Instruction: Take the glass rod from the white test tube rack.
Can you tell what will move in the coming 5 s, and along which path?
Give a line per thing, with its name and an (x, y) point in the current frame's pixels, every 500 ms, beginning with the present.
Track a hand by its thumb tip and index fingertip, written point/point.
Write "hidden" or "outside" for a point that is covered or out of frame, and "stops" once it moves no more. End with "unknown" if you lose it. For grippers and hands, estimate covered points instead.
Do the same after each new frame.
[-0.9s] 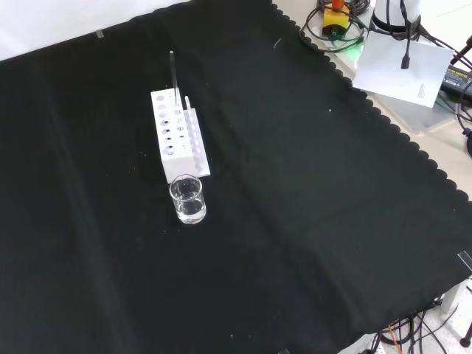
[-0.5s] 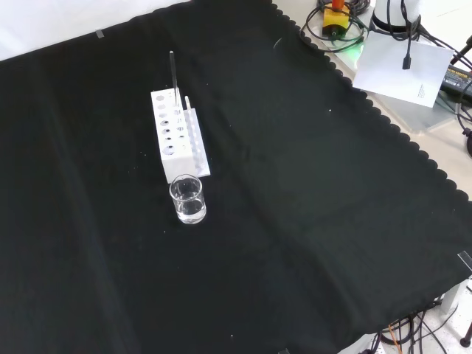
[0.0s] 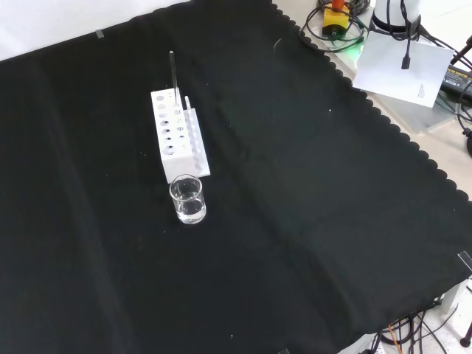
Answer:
white robot hand: outside outside outside outside outside (173, 14)/(118, 0) (172, 19)/(118, 5) (175, 31)/(124, 20) (176, 48)/(129, 41) (179, 56)/(133, 50) (183, 63)/(140, 61)

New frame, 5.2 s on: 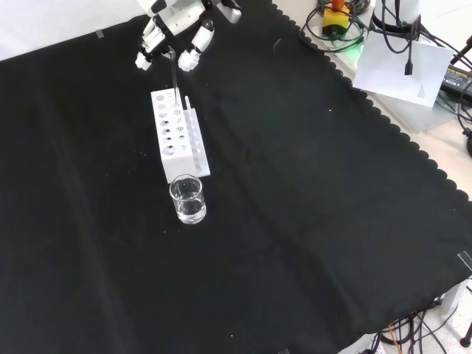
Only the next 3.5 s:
glass rod: (176, 91) (176, 91) (176, 91) (175, 91) (173, 91) (172, 92) (168, 77) (164, 45)
white robot hand: (185, 66)/(143, 65) (188, 66)/(156, 67) (187, 66)/(163, 68) (181, 66)/(163, 67) (175, 65)/(162, 66) (172, 64)/(160, 68) (171, 47)/(158, 49) (173, 9)/(157, 10)

